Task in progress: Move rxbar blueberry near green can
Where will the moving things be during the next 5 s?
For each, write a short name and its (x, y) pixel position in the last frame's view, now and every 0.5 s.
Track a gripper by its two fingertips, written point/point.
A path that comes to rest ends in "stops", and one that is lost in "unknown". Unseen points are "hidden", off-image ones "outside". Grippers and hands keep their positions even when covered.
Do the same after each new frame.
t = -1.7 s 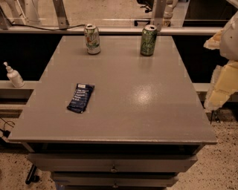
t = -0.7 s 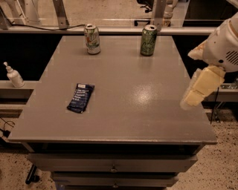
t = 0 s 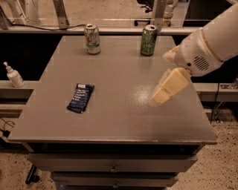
robot gripper with yellow padded fingers: (152, 103)/(164, 57) (140, 104)/(155, 58) (129, 104)/(146, 60) (110, 107)/(130, 68) (96, 110)/(117, 72) (83, 112)/(105, 75) (71, 114)/(94, 78) (69, 109)/(87, 83) (70, 105)/(83, 85) (70, 103)/(82, 86) (76, 96)/(83, 86)

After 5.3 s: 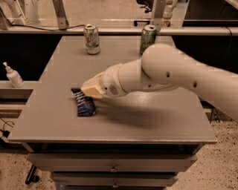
dark blue rxbar blueberry bar: (84, 102) (91, 92) (103, 82) (109, 79) (113, 77) (121, 75) (132, 73) (141, 66) (146, 61) (150, 59) (154, 56)
robot gripper with yellow padded fingers: (82, 89)/(84, 85) (92, 76)/(94, 72) (100, 68)/(102, 65) (107, 66)/(109, 62) (111, 64)/(113, 60) (119, 61)/(122, 58) (134, 58)/(136, 55) (143, 51)/(145, 48) (149, 47)/(151, 44) (154, 45)/(156, 42) (158, 42)/(160, 40)

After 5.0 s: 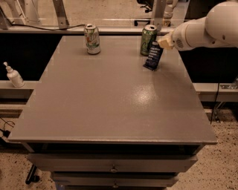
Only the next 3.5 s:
dark blue rxbar blueberry bar: (154, 56) (155, 56) (155, 56) (155, 60) stops
robot gripper with yellow padded fingers: (158, 42)/(160, 40) (160, 43)/(162, 41) (160, 43)/(162, 41) (155, 49)/(164, 40) (149, 56)/(173, 36) (152, 56)/(181, 28) (158, 56)/(187, 24) (168, 59)/(193, 25)

